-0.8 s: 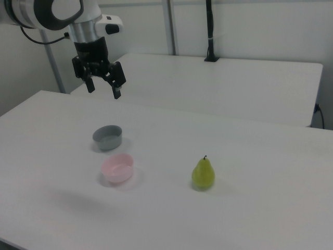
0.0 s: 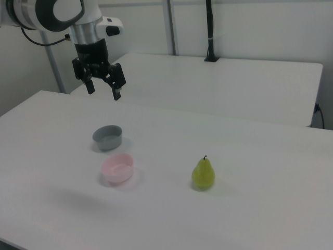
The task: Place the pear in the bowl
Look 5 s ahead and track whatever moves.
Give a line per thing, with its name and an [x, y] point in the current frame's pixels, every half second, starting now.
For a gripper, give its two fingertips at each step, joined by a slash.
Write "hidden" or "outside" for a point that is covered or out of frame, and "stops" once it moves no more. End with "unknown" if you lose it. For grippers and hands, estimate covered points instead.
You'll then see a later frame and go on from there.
green pear: [203, 174] [203, 174] [203, 174] [203, 174] [203, 174] [203, 174] [203, 171] [199, 168] [168, 158] [137, 149] [108, 140]
gripper: [117, 98]/[94, 92] [129, 101]/[102, 99] [184, 125]/[156, 126] [205, 151]/[179, 150] [216, 162]/[190, 162] [217, 168]/[192, 168] [214, 169]/[198, 169] [210, 164]/[194, 164] [179, 136]/[161, 136] [131, 119]/[115, 117] [116, 137]/[102, 136]

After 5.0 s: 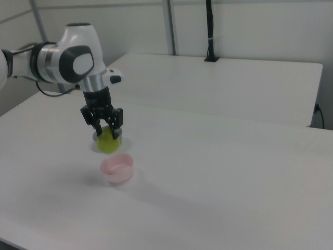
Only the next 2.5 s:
green pear: [108, 140] [112, 149] [116, 158] [118, 163] stops
gripper: [115, 136]/[101, 134] [123, 152]/[110, 151] [124, 158]/[111, 157] [126, 157]/[111, 156] [132, 134]/[112, 133] [127, 108]/[106, 106]

